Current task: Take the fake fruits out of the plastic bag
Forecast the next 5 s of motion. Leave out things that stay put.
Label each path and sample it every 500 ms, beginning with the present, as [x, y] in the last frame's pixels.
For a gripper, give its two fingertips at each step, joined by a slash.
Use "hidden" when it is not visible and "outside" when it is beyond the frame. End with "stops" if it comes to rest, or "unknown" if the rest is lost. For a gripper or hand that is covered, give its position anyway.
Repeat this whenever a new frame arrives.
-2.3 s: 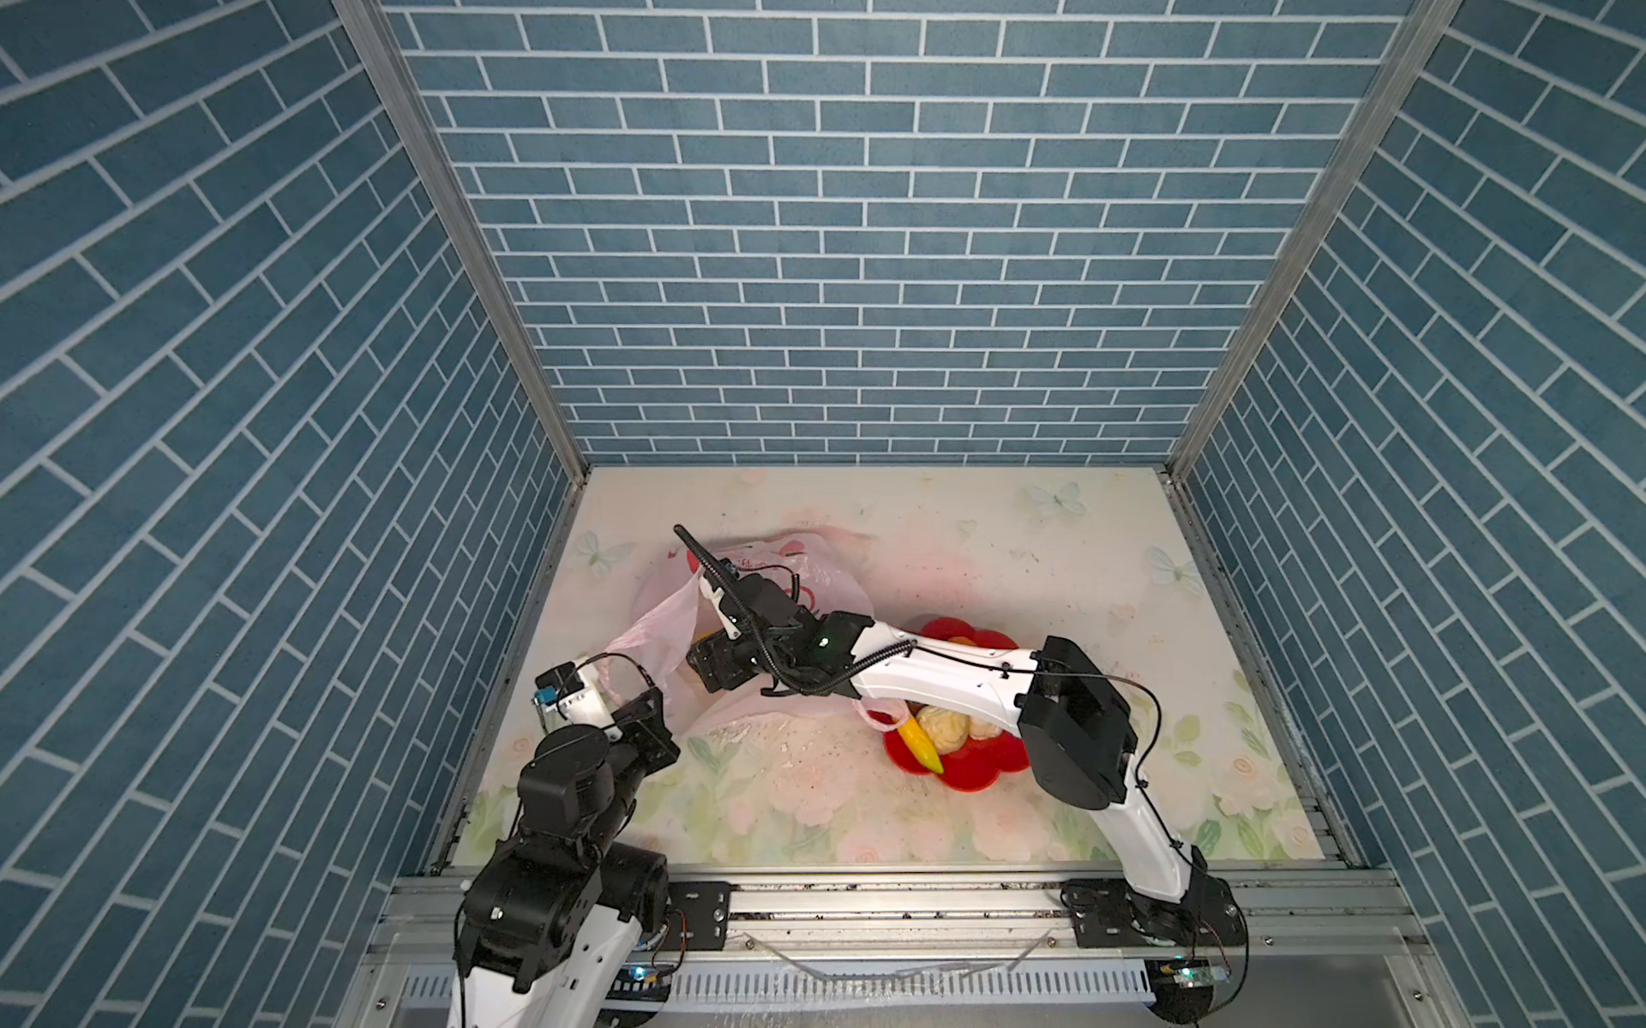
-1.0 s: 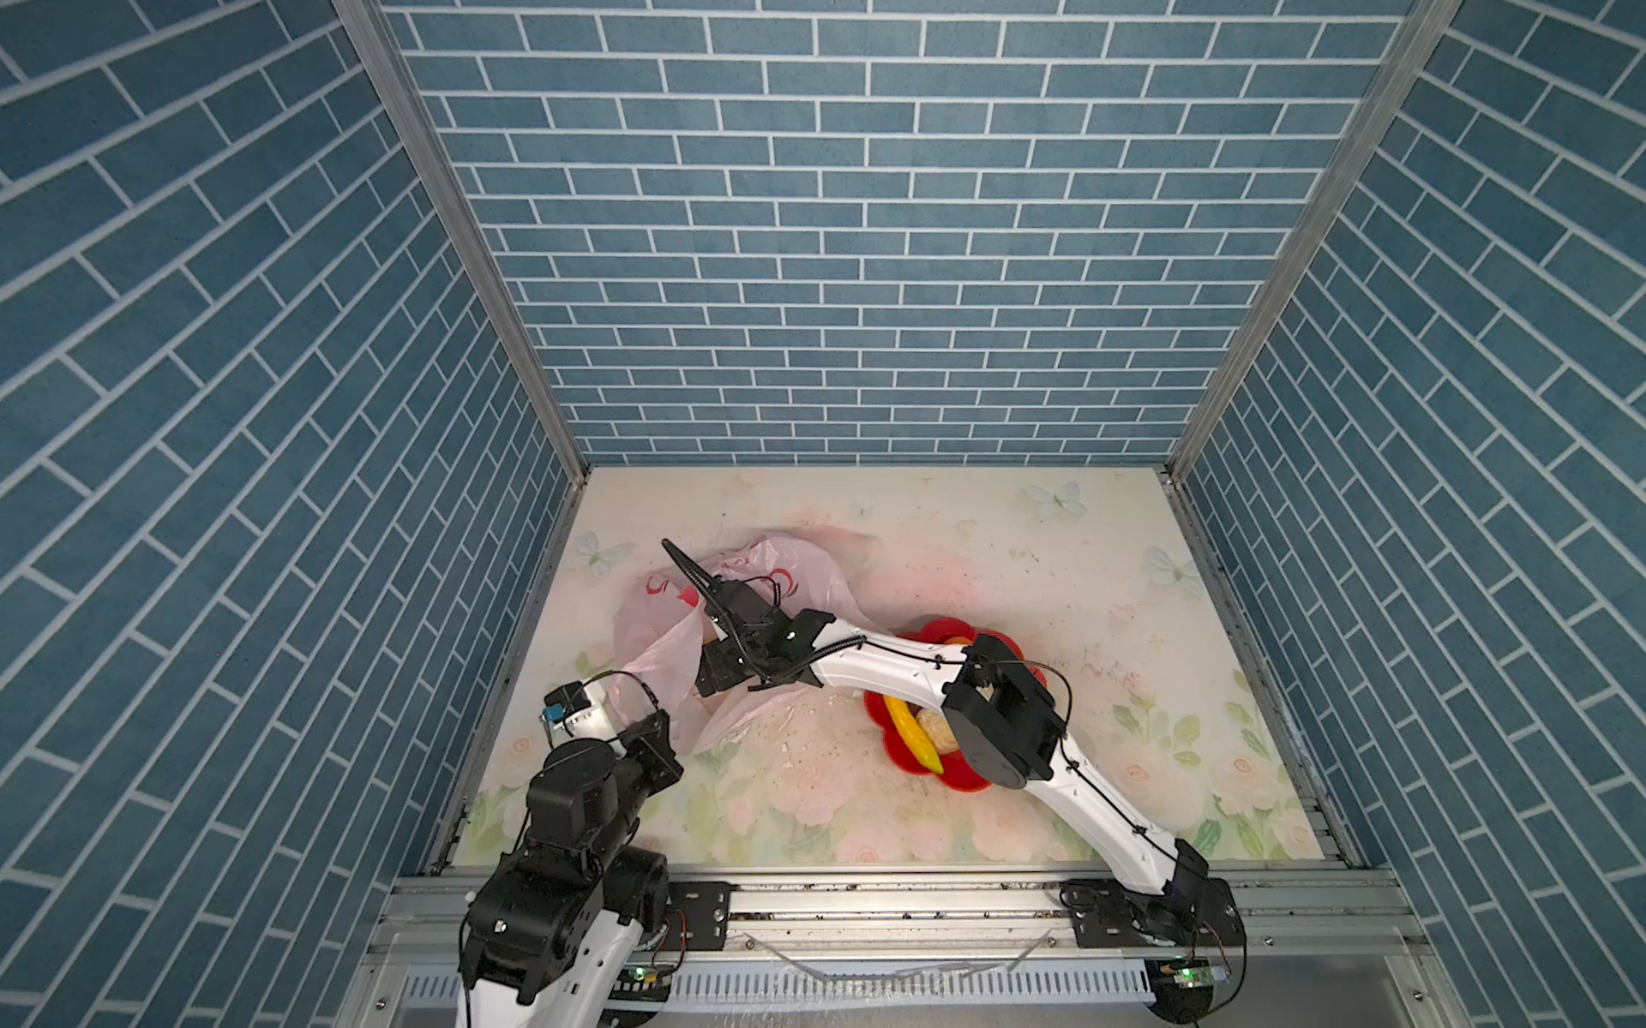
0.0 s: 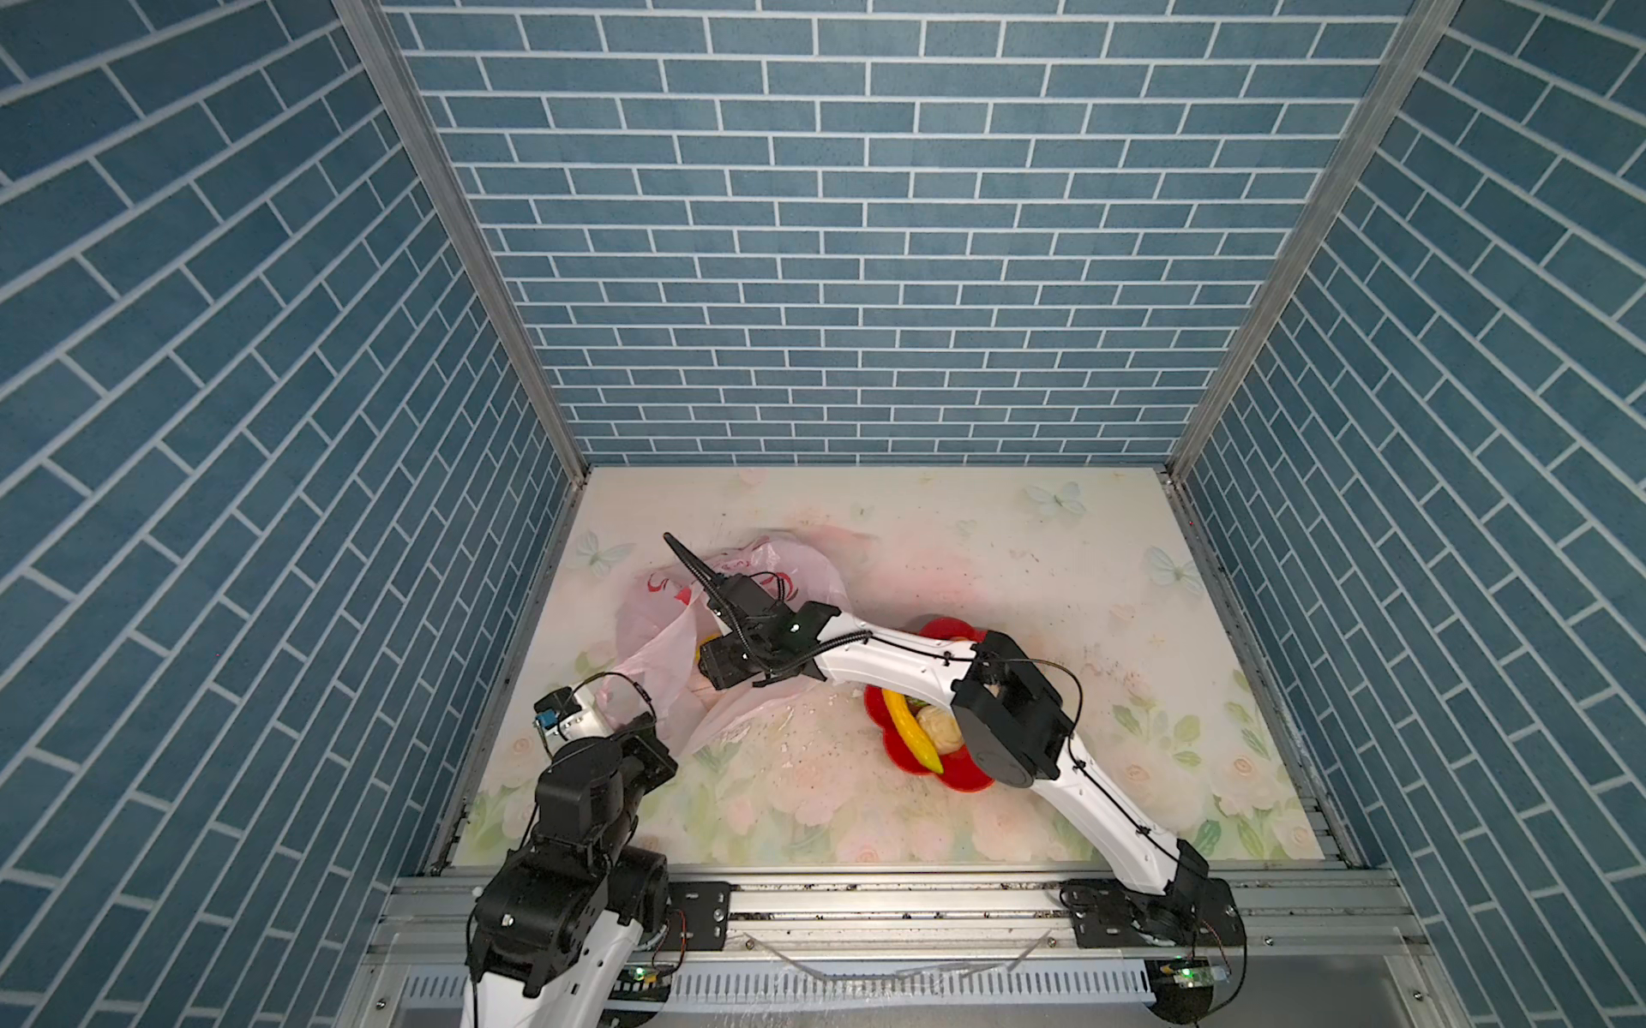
pink plastic bag: [730, 632] [748, 642] [765, 645] [772, 636] [778, 617] stops
round yellow fake fruit: hidden [717, 648] [754, 674] [829, 645] [917, 615] hidden hidden hidden hidden hidden hidden
robot's left gripper: [650, 717]/[650, 717] [649, 703]/[649, 703] [648, 669]/[648, 669] [639, 644]/[640, 643] [645, 601]/[645, 601] [648, 587]/[648, 587] stops
robot's right gripper: [701, 667]/[731, 653] [708, 663]/[738, 647] [746, 691]/[773, 671] [817, 652]/[847, 631] [909, 626]/[943, 615] [924, 644]/[958, 636] [932, 662]/[966, 655] [936, 668]/[969, 662] [936, 674]/[973, 668] stops

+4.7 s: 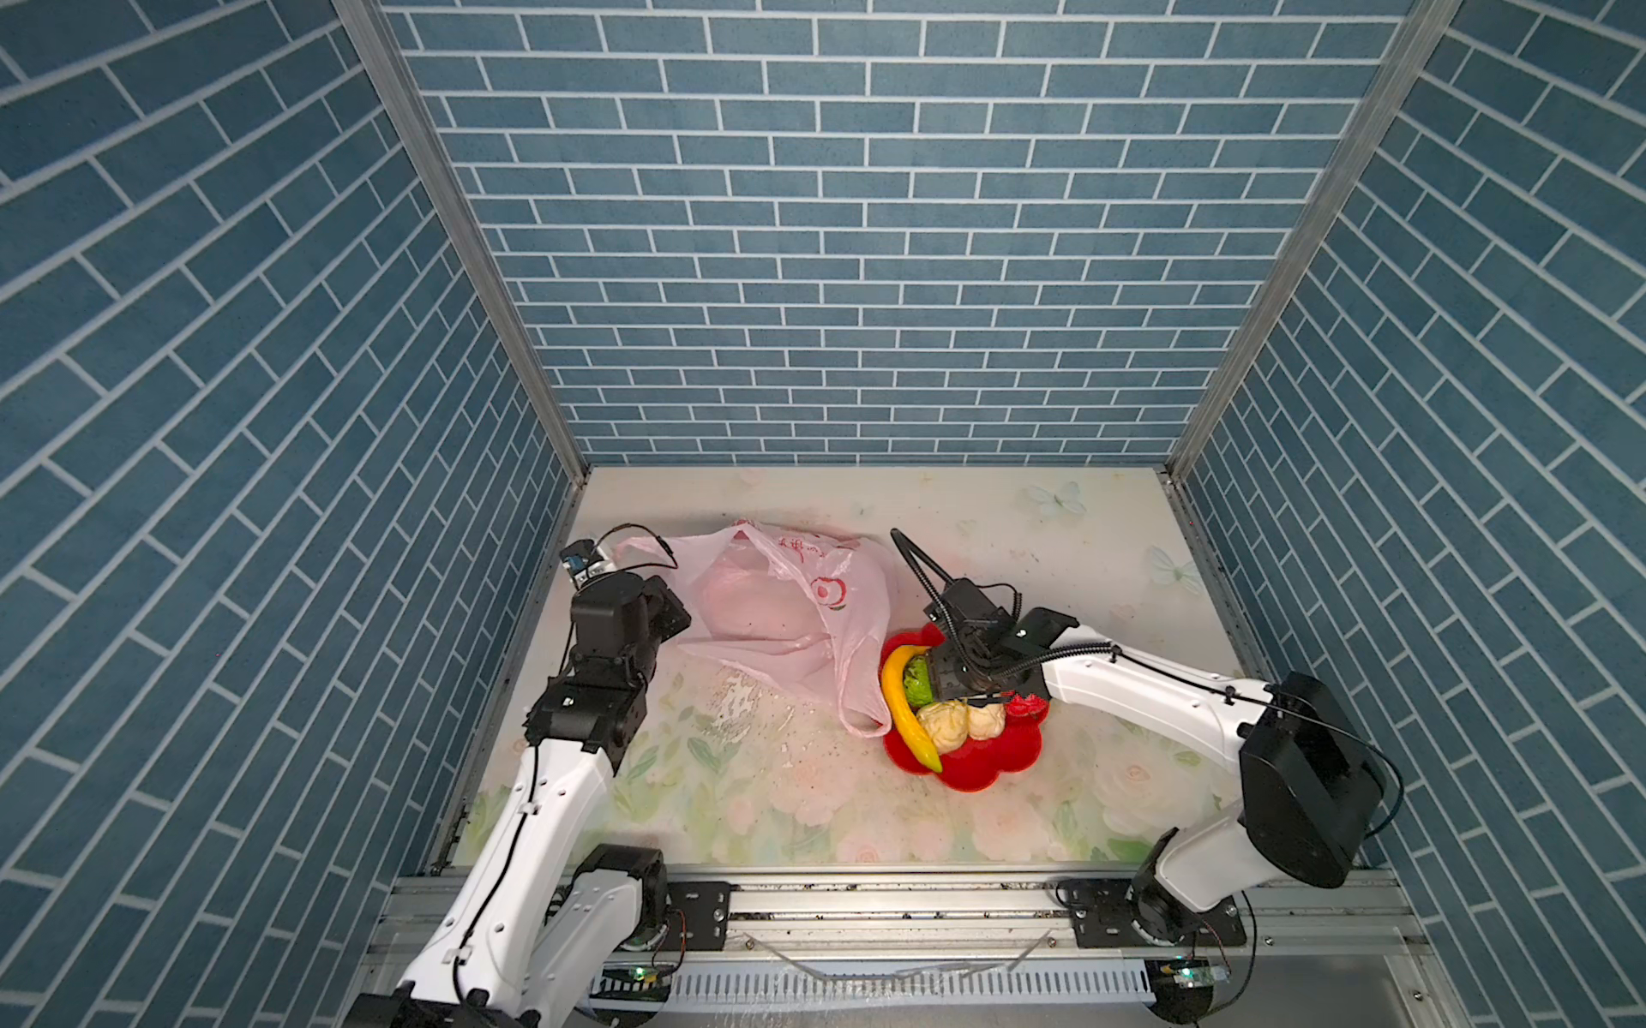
pink plastic bag: [779, 612] [781, 612] [782, 612] [785, 601] [794, 583] [805, 558] [795, 528] stops
robot's left gripper: [651, 583]/[651, 583] [654, 589]/[654, 589] [654, 589]/[654, 589] [655, 567]/[655, 567] [672, 541]/[672, 541] [688, 472]/[688, 472] [668, 420]/[672, 416] [661, 472]/[673, 462] [658, 538]/[681, 519] [643, 557]/[681, 529] [611, 590]/[667, 554]
robot's right gripper: [935, 675]/[978, 669] [938, 675]/[984, 668] [941, 676]/[989, 669] [942, 670]/[996, 663] [953, 651]/[1010, 645] [974, 636]/[1034, 634] [989, 623]/[1049, 626] [982, 615]/[1040, 619] [967, 616]/[1022, 618] [958, 617]/[1012, 619] [967, 599]/[1022, 603]

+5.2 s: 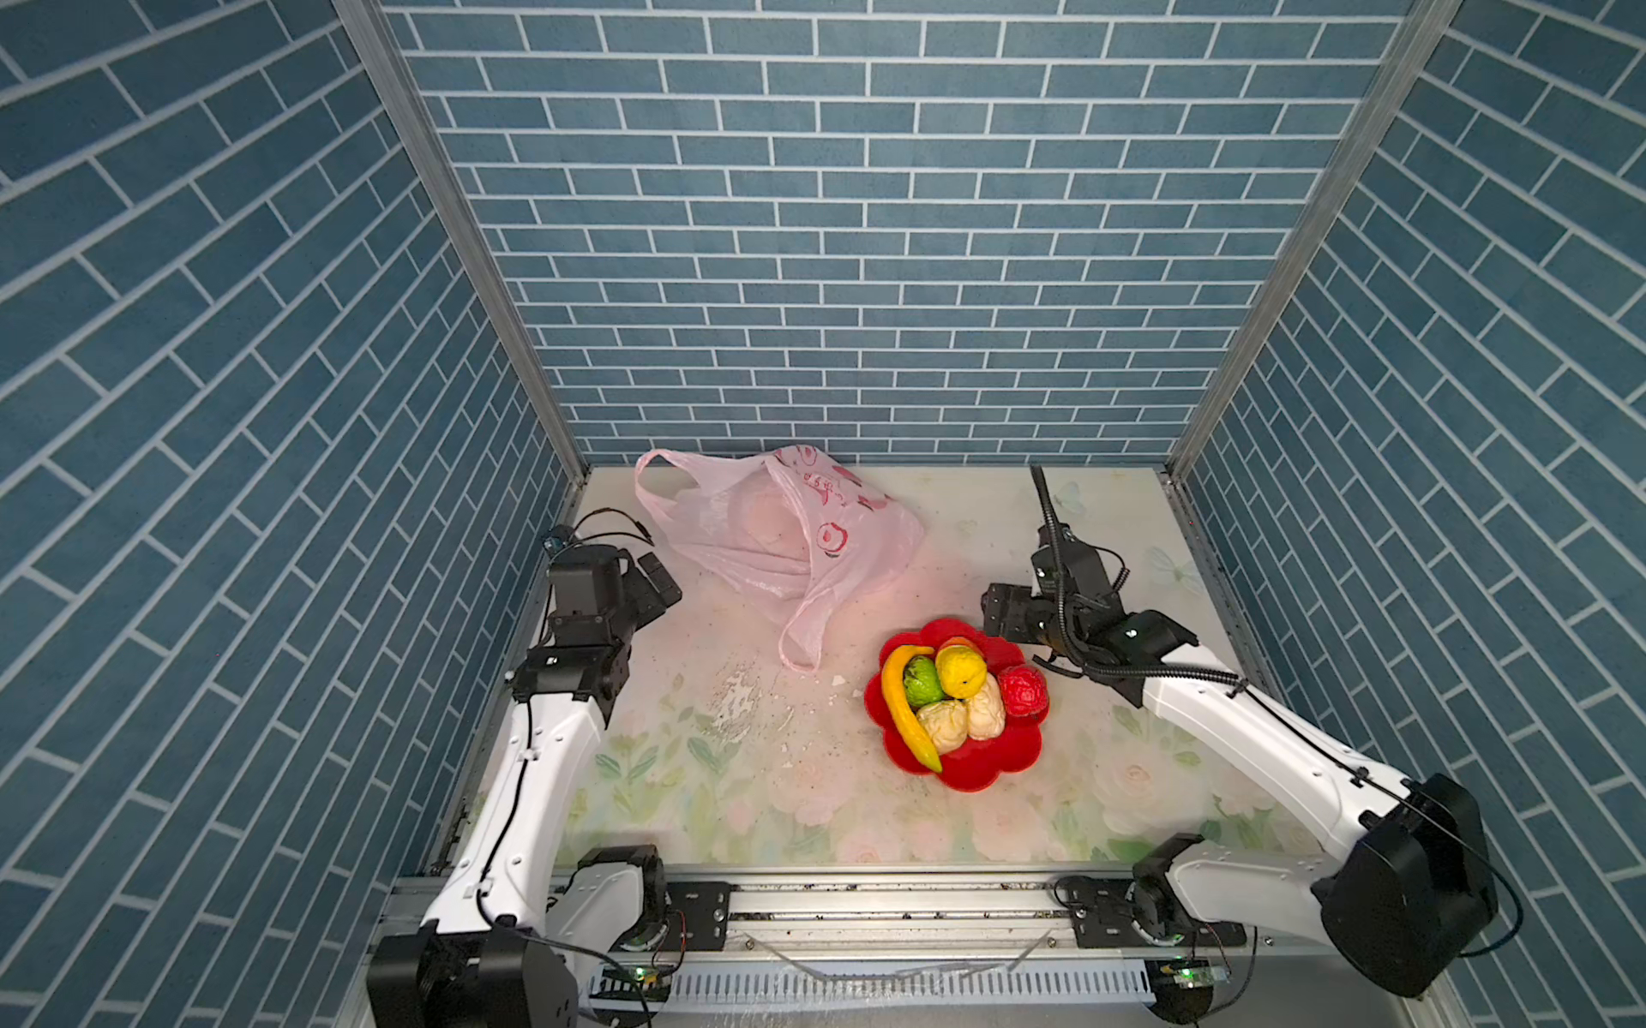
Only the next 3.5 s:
robot's left gripper: [595, 601]/[655, 565] [577, 625]/[643, 596] [589, 622]/[654, 603] [614, 602]/[677, 593] [628, 609]/[690, 603] [632, 606]/[693, 601] stops
robot's right gripper: [986, 599]/[1043, 605] [1065, 592]/[1133, 607] [1103, 595]/[1171, 612] [1117, 587]/[1186, 605] [1124, 591]/[1192, 609] [1119, 594]/[1186, 611] [1115, 599]/[1180, 614] [1108, 605]/[1173, 620]

